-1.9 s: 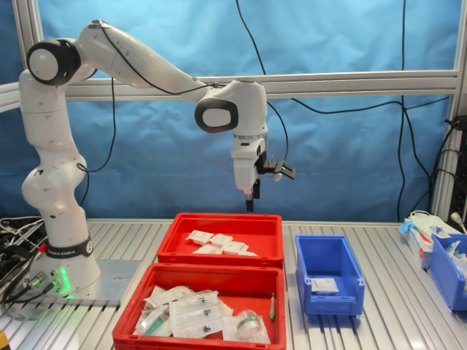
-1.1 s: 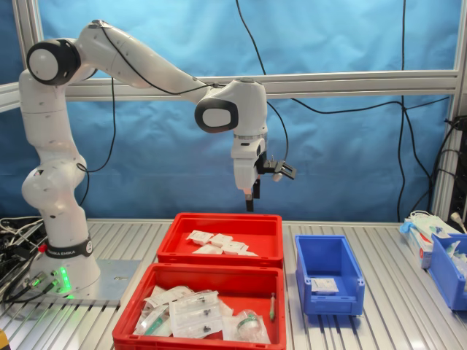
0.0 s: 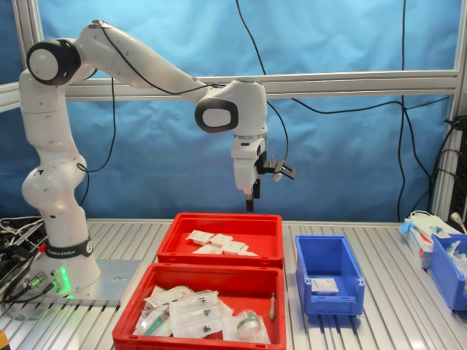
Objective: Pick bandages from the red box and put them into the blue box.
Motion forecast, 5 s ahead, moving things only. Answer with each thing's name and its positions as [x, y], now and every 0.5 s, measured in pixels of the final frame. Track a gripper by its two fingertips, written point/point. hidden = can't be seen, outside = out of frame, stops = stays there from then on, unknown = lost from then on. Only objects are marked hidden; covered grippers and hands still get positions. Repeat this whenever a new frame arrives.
gripper: [250, 204]/[256, 193] [250, 204]/[256, 193] [250, 204]/[256, 193] [250, 204]/[256, 193] [250, 204]/[256, 193] [250, 204]/[256, 193] [251, 201]/[256, 190] [259, 192]/[259, 182] [252, 197]/[250, 188] [242, 212]/[240, 202] [237, 231]/[235, 221]

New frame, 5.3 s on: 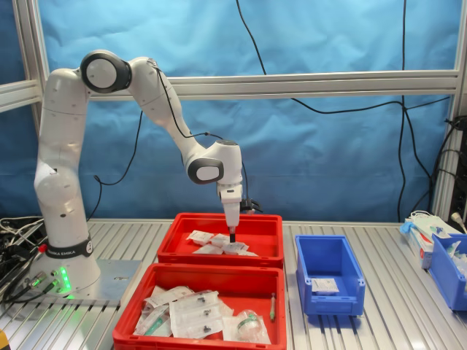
gripper: [233, 237]/[231, 226] [230, 234]/[228, 224] [226, 233]/[225, 222] [224, 235]/[223, 223] [223, 243]/[222, 231] [223, 244]/[222, 233] [222, 245]/[221, 233] [222, 245]/[221, 234] [221, 243]/[221, 237] [221, 240]/[221, 238] [216, 239]/[216, 237]

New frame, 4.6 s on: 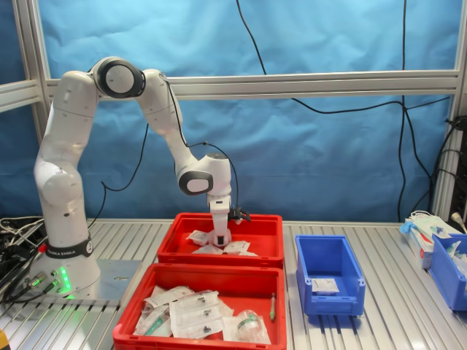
white bandage packet: [220, 238] [215, 232] [233, 195] [258, 192] [283, 189] [302, 193] [319, 199] [333, 204] [336, 205] [335, 246] [332, 287]
gripper: [221, 240]/[221, 238] [216, 234]/[217, 233] [234, 198]/[235, 196] [256, 186]/[257, 183] [280, 189]/[281, 187] [305, 198]/[306, 197] [320, 200]/[321, 199] [331, 205]/[332, 203] [333, 206]/[334, 205] [335, 204]/[337, 201] [335, 205]/[338, 199]

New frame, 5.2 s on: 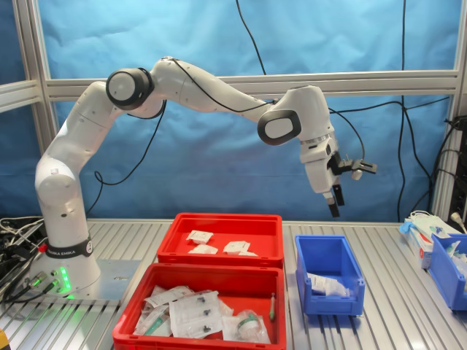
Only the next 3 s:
gripper: [332, 208]/[337, 199] [315, 208]/[321, 198] [292, 204]/[298, 192] [273, 198]/[279, 186] [270, 193]/[276, 181] [271, 191]/[275, 179] [271, 176]/[274, 165]

